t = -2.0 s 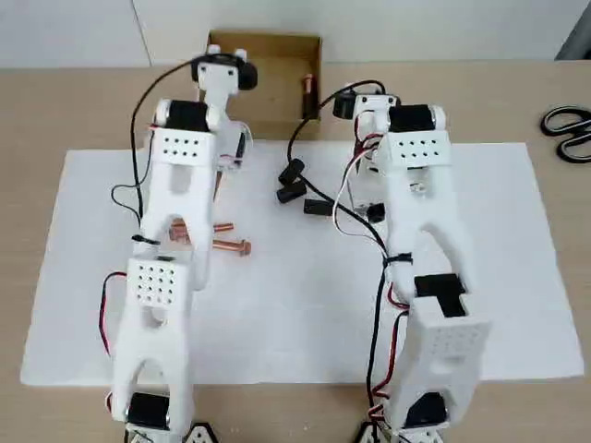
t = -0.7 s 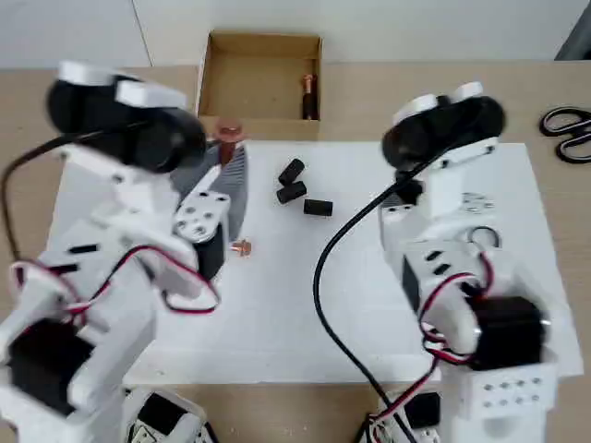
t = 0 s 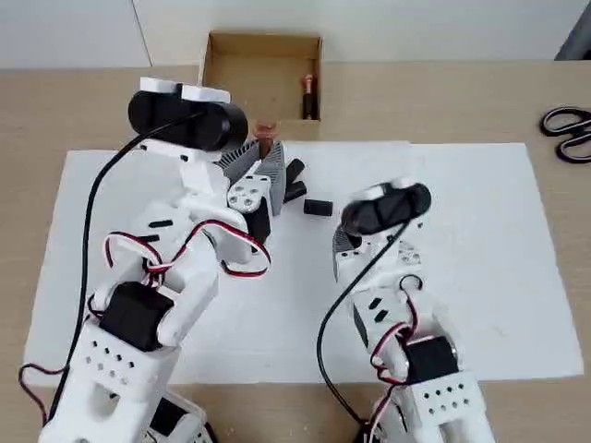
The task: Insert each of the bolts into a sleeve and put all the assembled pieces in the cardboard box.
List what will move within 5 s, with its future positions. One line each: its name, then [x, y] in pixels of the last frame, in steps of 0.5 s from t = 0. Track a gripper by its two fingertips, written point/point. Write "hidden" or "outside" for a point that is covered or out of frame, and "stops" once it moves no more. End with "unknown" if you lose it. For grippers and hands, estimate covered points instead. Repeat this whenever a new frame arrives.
copper bolt: [265, 148] [282, 161] [303, 175] [312, 185] [316, 191] [316, 199] [315, 209] [314, 219] [313, 230] [314, 242] [325, 246]
black sleeve: [353, 226] [329, 242] [317, 246] hidden hidden hidden hidden hidden hidden [317, 251] [325, 250]
left gripper: [256, 143]/[277, 145] [274, 157]/[293, 159] [295, 171]/[313, 173] [304, 180]/[323, 182] [309, 186]/[328, 189] [309, 194]/[327, 197] [308, 204]/[326, 207] [307, 213]/[325, 216] [305, 224]/[323, 226] [296, 222]/[321, 245] [205, 197]/[254, 205]
right gripper: [341, 229]/[365, 225] [318, 245]/[341, 240] [307, 249]/[329, 244] [307, 250]/[329, 245] [307, 251]/[329, 246] [306, 251]/[327, 246] [305, 251]/[326, 246] [306, 251]/[327, 246] [306, 251]/[327, 246] [307, 251]/[328, 246] [315, 249]/[337, 245]

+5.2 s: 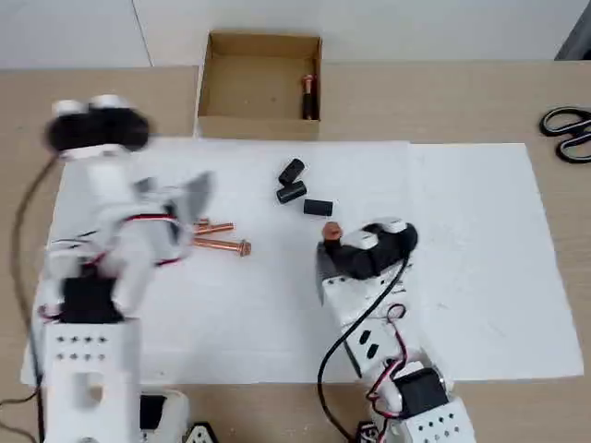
copper bolt: [331, 245] [367, 151] hidden hidden hidden hidden hidden hidden [308, 93] stops
black sleeve: [331, 249] [366, 158] hidden hidden hidden [295, 104] stops
left gripper: [148, 182]/[211, 173] [112, 206]/[174, 196] [111, 209]/[173, 199] [111, 209]/[173, 200] [111, 209]/[173, 200] [111, 209]/[173, 200] [111, 209]/[173, 200] [111, 209]/[173, 200] [111, 211]/[173, 202] [113, 215]/[174, 206] [115, 218]/[176, 210]
right gripper: [319, 247]/[342, 245] [353, 152]/[376, 150] [325, 107]/[346, 105] [287, 78]/[304, 74] [274, 78]/[297, 72] [290, 52]/[317, 46] [307, 61]/[335, 57] [322, 81]/[351, 79] [329, 111]/[357, 108] [325, 158]/[350, 148] [321, 197]/[342, 180]

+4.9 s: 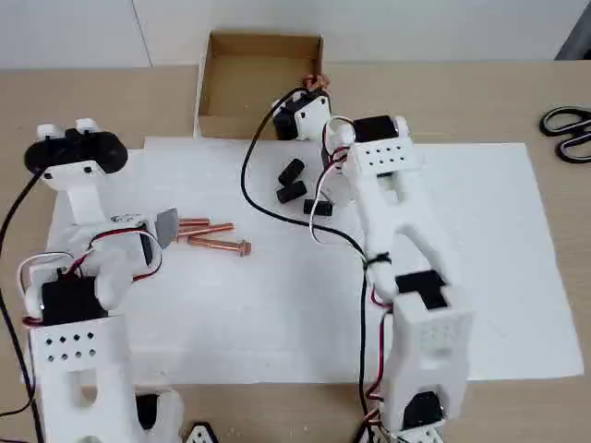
black sleeve: [318, 208] hidden hidden hidden [330, 212] [352, 202] [356, 218] [354, 218] [355, 217] [364, 207] [380, 195]
left gripper: [115, 218]/[175, 209] [116, 220]/[177, 212] [117, 222]/[178, 215] [118, 223]/[179, 218] [118, 223]/[179, 218] [118, 223]/[179, 218] [118, 223]/[179, 218] [118, 223]/[179, 218] [118, 223]/[179, 218] [121, 222]/[180, 216] [147, 220]/[198, 220]
right gripper: [322, 196]/[344, 179] [316, 205]/[334, 185] [309, 213]/[324, 192] [306, 220]/[318, 198] [320, 215]/[332, 201] [343, 200]/[360, 194] [346, 213]/[364, 209] [344, 213]/[362, 209] [346, 213]/[364, 209] [355, 203]/[373, 200] [371, 190]/[389, 189]

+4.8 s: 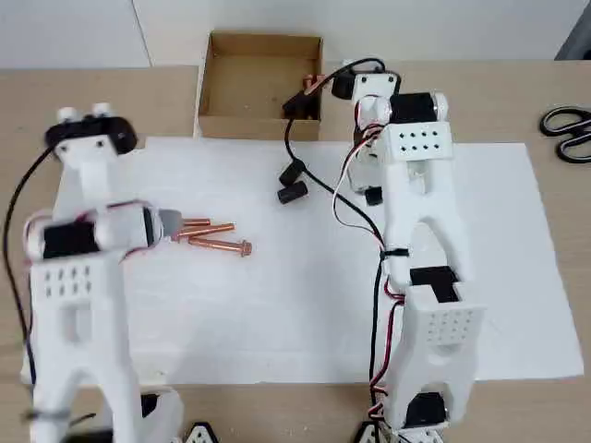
black sleeve: [373, 193] [391, 198] [391, 198] [391, 198] [391, 198] [391, 204] stops
copper bolt: [177, 222] hidden [177, 222] [177, 222] [177, 222] [177, 222] [177, 222] [177, 222] [176, 217] [170, 203] [156, 210]
left gripper: [126, 220]/[181, 213] [179, 220]/[224, 230] [191, 236]/[241, 219] [169, 240]/[212, 201] [159, 246]/[191, 204] [150, 242]/[177, 199] [149, 238]/[170, 205] [151, 234]/[164, 214] [153, 224]/[161, 211] [148, 202]/[157, 190] [146, 198]/[159, 196]
right gripper: [364, 188]/[382, 186] [381, 192]/[400, 192] [381, 192]/[400, 192] [381, 192]/[400, 192] [381, 192]/[400, 192] [381, 197]/[400, 197] stops

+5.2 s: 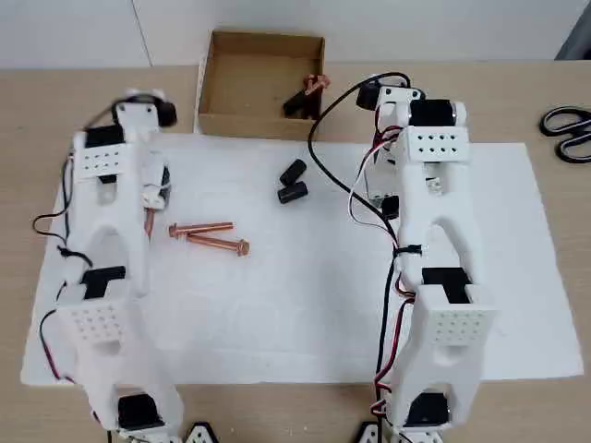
black sleeve: [391, 205] [391, 205] [391, 205] [403, 175] [416, 146] [392, 194] [358, 227] [330, 241] [320, 246] stops
copper bolt: [151, 212] [151, 216] [152, 216] [129, 177] [105, 138] [178, 149] [242, 158] [272, 162] [289, 173] [299, 183] [300, 192]
left gripper: [146, 197]/[160, 198] [147, 200]/[161, 202] [148, 200]/[162, 202] [121, 165]/[141, 167] [94, 129]/[120, 132] [168, 142]/[191, 141] [234, 153]/[256, 151] [264, 157]/[285, 156] [281, 166]/[302, 165] [292, 176]/[313, 175] [293, 185]/[313, 185]
right gripper: [381, 198]/[400, 198] [381, 198]/[400, 198] [381, 198]/[400, 198] [390, 174]/[416, 173] [399, 150]/[431, 147] [377, 196]/[406, 193] [345, 229]/[370, 225] [319, 244]/[341, 238] [309, 248]/[331, 243] stops

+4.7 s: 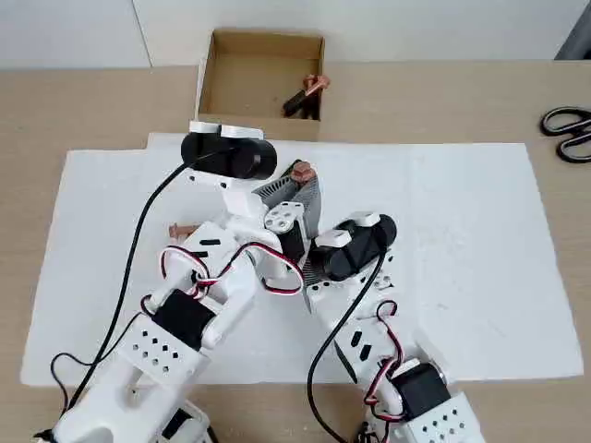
black sleeve: [318, 247] [318, 247] hidden hidden [317, 247] [320, 248] [369, 185] [329, 67] hidden hidden [213, 102]
copper bolt: [300, 185] [299, 197] [305, 219] [311, 237] [314, 242] [320, 243] [369, 180] hidden hidden hidden [215, 94]
left gripper: [293, 178]/[314, 178] [293, 190]/[313, 190] [297, 212]/[317, 213] [301, 230]/[322, 233] [290, 229]/[329, 237] [231, 215]/[300, 222] [165, 223]/[233, 226] [155, 238]/[222, 241] [156, 244]/[222, 249] stops
right gripper: [307, 250]/[329, 245] [307, 251]/[328, 246] [307, 251]/[328, 246] [307, 251]/[328, 245] [307, 250]/[329, 245] [310, 248]/[332, 244] [356, 182]/[380, 179] [317, 66]/[338, 61] [288, 63]/[305, 59] [275, 77]/[301, 70] [274, 50]/[303, 43]

